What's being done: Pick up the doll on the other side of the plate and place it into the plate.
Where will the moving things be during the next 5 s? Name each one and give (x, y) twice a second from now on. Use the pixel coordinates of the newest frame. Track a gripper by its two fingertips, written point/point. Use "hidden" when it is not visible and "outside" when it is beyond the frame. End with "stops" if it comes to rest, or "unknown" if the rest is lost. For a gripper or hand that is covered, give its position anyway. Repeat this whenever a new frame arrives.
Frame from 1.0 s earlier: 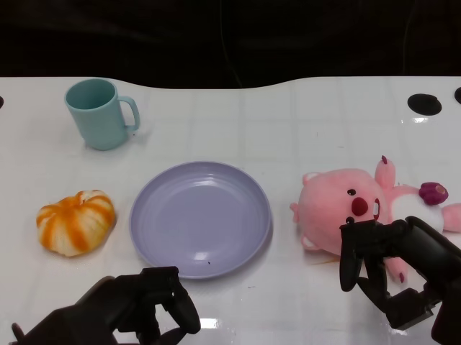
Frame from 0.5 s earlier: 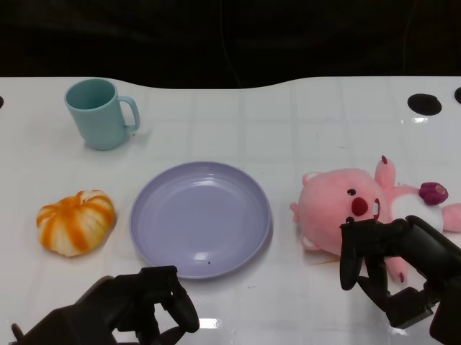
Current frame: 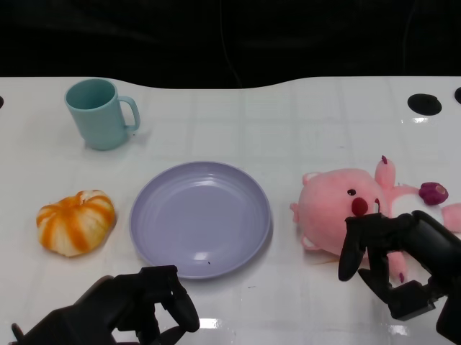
pink plush doll: (372, 213) (372, 213) (372, 213) (372, 213) (371, 209) (368, 206) (366, 205) (365, 203) (345, 189) (280, 164) (229, 164)
left gripper: (181, 329)/(194, 331) (183, 330)/(196, 332) (185, 330)/(197, 333) (184, 331)/(196, 334) (183, 333)/(195, 336) (186, 339)/(199, 341) (188, 342)/(201, 344) (188, 344)/(201, 344) (186, 344)/(199, 344) (187, 344)/(200, 344) (191, 344)/(204, 344)
right gripper: (360, 270)/(344, 280) (365, 259)/(344, 207) (366, 251)/(341, 161) (363, 244)/(337, 159) (359, 231)/(334, 159) (352, 223)/(329, 160) (349, 220)/(326, 165) (346, 216)/(326, 168) (327, 206)/(311, 153) (267, 185)/(247, 125) (226, 183)/(192, 125)

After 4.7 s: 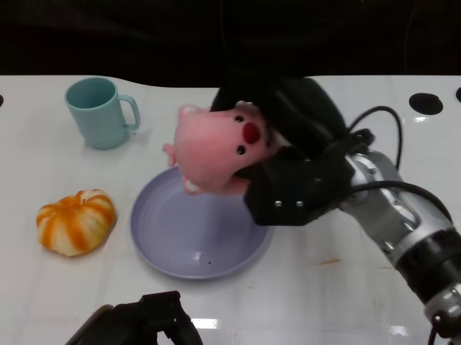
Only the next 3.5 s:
pink plush doll: (245, 153) (218, 172) (202, 184) (201, 186) stops
right gripper: (236, 174)/(211, 114) (220, 188)/(180, 133) (220, 204)/(172, 149) (243, 222)/(199, 164) (266, 240)/(226, 178) (295, 258)/(267, 217) (335, 281)/(319, 281) (361, 300)/(344, 308)

